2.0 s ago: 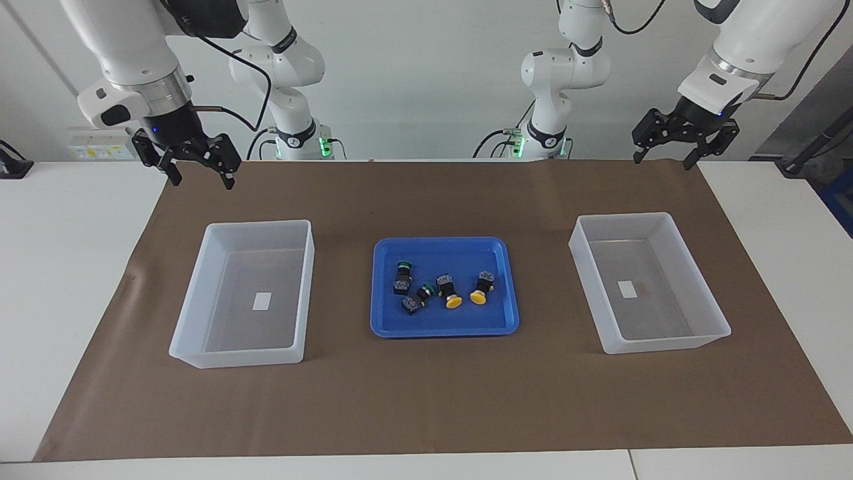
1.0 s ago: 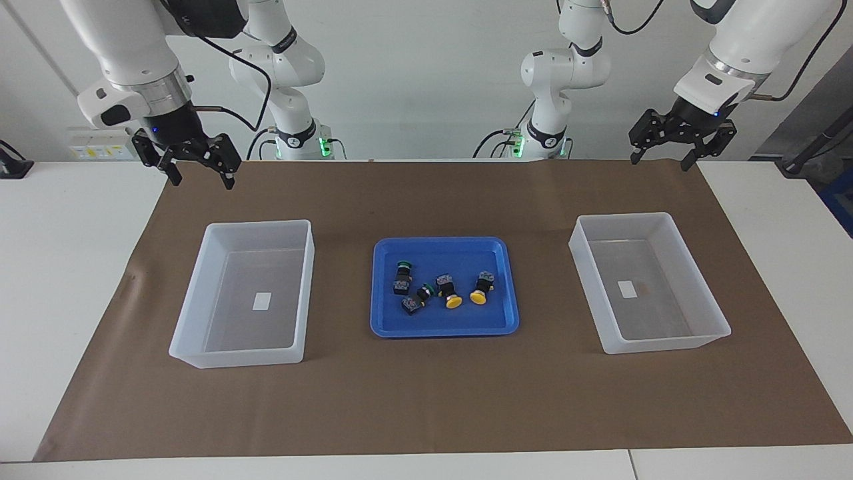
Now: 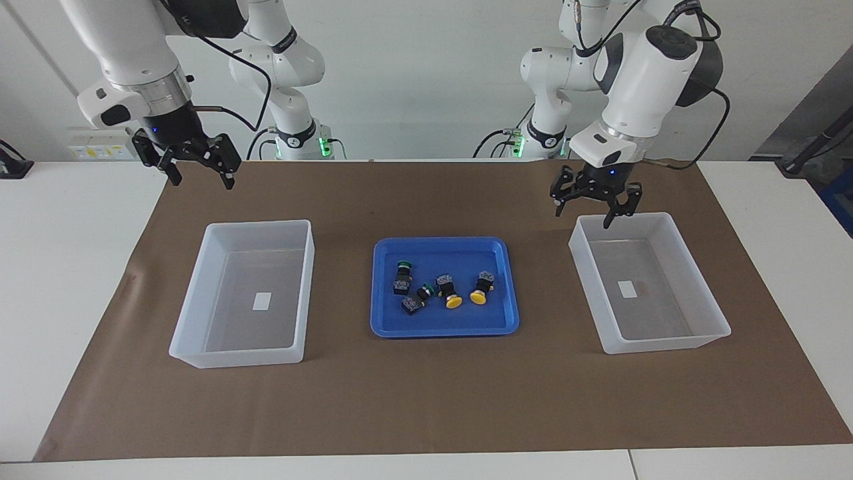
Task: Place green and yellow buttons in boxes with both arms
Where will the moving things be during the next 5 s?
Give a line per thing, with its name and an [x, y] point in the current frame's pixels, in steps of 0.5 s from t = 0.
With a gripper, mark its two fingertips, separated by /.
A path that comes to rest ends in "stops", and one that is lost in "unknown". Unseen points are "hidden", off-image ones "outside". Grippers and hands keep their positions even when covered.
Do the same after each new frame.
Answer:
yellow push button: [482, 287] [482, 287] [482, 287] [482, 287] [479, 284] [480, 285] [534, 284] [600, 287] [653, 290] [659, 297] [645, 312]
robot's left gripper: [559, 215]/[604, 226] [497, 247]/[536, 259] [480, 271]/[517, 283] [467, 281]/[502, 293] [470, 283]/[490, 291] [474, 284]/[490, 290] [522, 278]/[542, 282] [598, 286]/[618, 287] [647, 288]/[667, 288] [649, 295]/[669, 295] [635, 310]/[653, 309]
robot's right gripper: [179, 182]/[228, 185] [179, 182]/[228, 185] [179, 182]/[228, 185] [179, 182]/[228, 185] [179, 182]/[228, 185] [179, 182]/[228, 185] [179, 182]/[228, 185] [179, 181]/[228, 185] [191, 181]/[240, 184] [301, 227]/[345, 227] [380, 262]/[417, 261]

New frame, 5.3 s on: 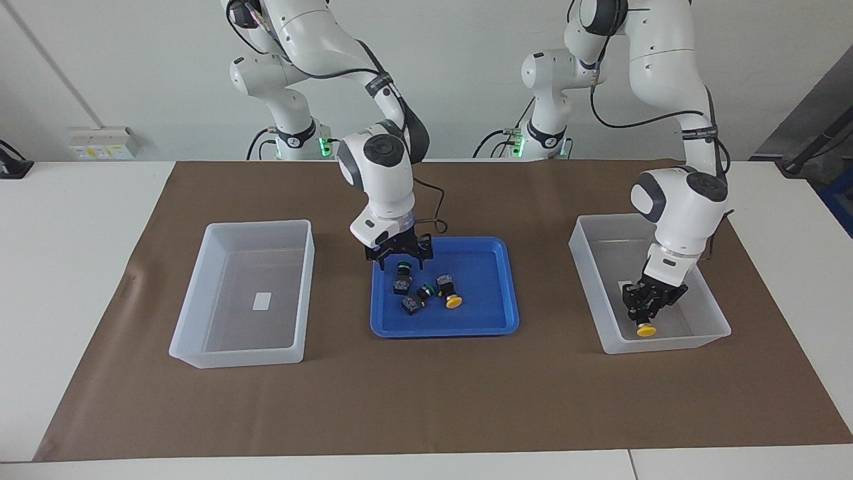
yellow push button: [449, 292] [449, 292] [449, 292] [449, 292] [449, 292] [449, 292] [452, 292] [473, 287] [534, 279] [615, 283] [660, 292]
green push button: [403, 277] [403, 277] [388, 266] [300, 275] [240, 293] [241, 311] [244, 319] stops
robot's left gripper: [635, 319]/[652, 317] [629, 322]/[665, 318] [634, 285]/[675, 284] [567, 268]/[609, 271] [492, 266]/[531, 267] [441, 282]/[476, 283] [440, 291]/[468, 290] [449, 292]/[463, 291] [525, 276]/[541, 274] [607, 285]/[624, 284] [652, 291]/[669, 290]
robot's right gripper: [384, 268]/[420, 268] [395, 279]/[414, 278] [383, 265]/[400, 265] [270, 270]/[289, 270] [237, 289]/[255, 288] [235, 312]/[253, 311] [217, 306]/[258, 305] [260, 279]/[303, 282] [341, 276]/[379, 285] [385, 287]/[422, 295] [398, 293]/[434, 299]

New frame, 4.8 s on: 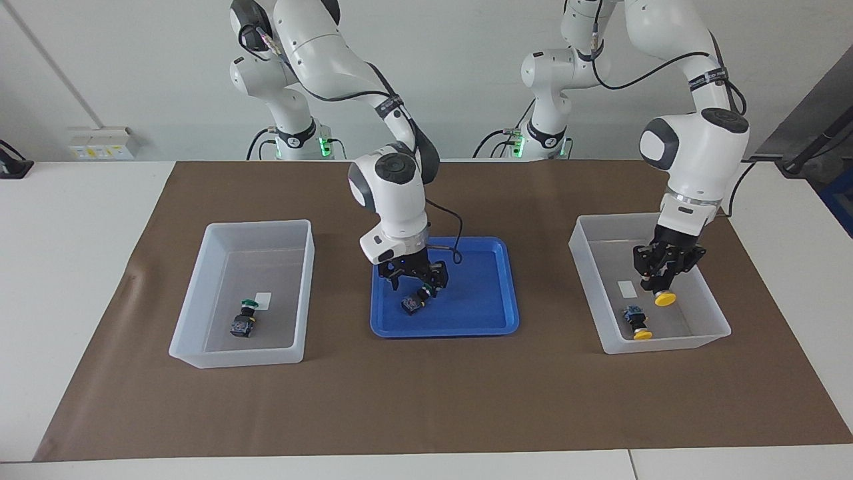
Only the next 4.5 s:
yellow push button: [661, 288] [660, 301] [662, 313] [658, 321] stops
green push button: [417, 299] [416, 298] [391, 287] [313, 264] [258, 275] [273, 283] stops
robot's left gripper: [648, 288]/[666, 287] [648, 300]/[665, 299] [655, 314]/[671, 312] [649, 320]/[675, 317] [652, 311]/[691, 310] [623, 265]/[665, 268] [625, 216]/[670, 221] [646, 182]/[695, 188] [643, 173]/[690, 177] [637, 165]/[684, 168]
robot's right gripper: [397, 289]/[433, 296] [401, 300]/[432, 305] [389, 289]/[408, 292] [296, 265]/[319, 266] [247, 278]/[268, 276] [250, 279]/[281, 276] [227, 262]/[270, 263] [193, 204]/[241, 208] [169, 177]/[217, 182] [173, 177]/[222, 182]

